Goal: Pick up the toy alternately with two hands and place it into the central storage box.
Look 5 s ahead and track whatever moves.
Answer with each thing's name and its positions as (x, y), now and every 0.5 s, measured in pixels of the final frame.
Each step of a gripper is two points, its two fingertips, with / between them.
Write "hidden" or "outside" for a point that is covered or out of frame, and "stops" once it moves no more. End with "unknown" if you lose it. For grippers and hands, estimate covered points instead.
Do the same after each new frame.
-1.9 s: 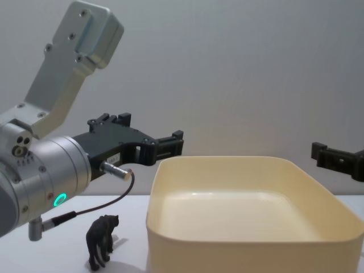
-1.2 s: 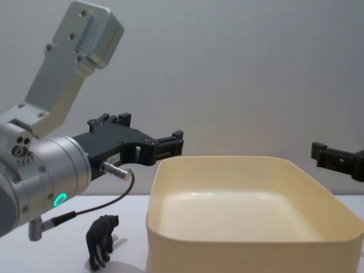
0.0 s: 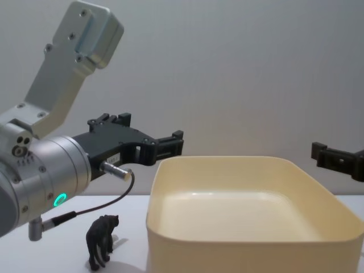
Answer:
yellow toy cow: hidden hidden hidden hidden hidden hidden hidden (361, 214) (360, 185) (360, 125) (339, 144)
right gripper: (315, 151)/(363, 140) (321, 147)/(363, 136) (348, 150)/(363, 138) outside (363, 215)/(363, 205) outside outside outside outside outside outside

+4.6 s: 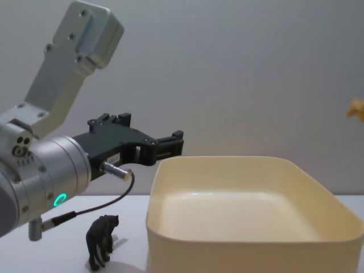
yellow toy cow: (360, 111) (334, 152) (308, 192) (282, 232) stops

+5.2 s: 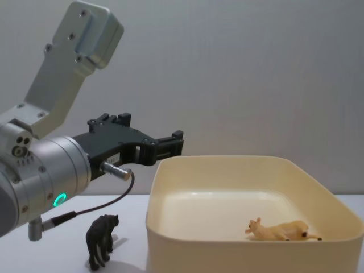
yellow toy cow: (282, 233) (282, 233) (282, 233) (290, 229) (290, 235) stops
orange striped toy tiger: hidden hidden (270, 130) (207, 233) (199, 235) stops
left gripper: (126, 121)/(179, 141) (126, 121)/(179, 141) (126, 121)/(179, 141) (126, 121)/(179, 141) (126, 121)/(179, 141) (124, 120)/(177, 140) (121, 119)/(175, 139) (90, 140)/(146, 156) (70, 179)/(126, 193) (65, 212)/(121, 225) (72, 232)/(123, 243)
right gripper: outside outside (258, 120)/(276, 117) (233, 133)/(267, 126) (260, 113)/(303, 106) (284, 97)/(329, 92) (303, 85)/(350, 81) (306, 82)/(353, 79) stops

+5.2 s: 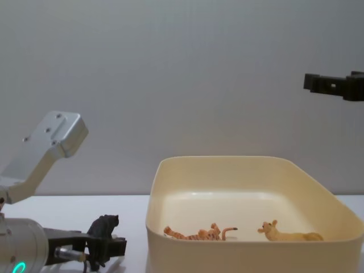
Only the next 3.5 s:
black toy panther: (101, 238) (100, 236) (90, 216) (81, 169) (110, 147) (157, 135) (196, 154) (212, 207)
left gripper: (77, 237)/(122, 246) (96, 245)/(111, 247) (85, 224)/(101, 227) (77, 179)/(92, 183) (105, 158)/(119, 162) (148, 142)/(162, 148) (180, 127)/(201, 146) (187, 118)/(215, 149)

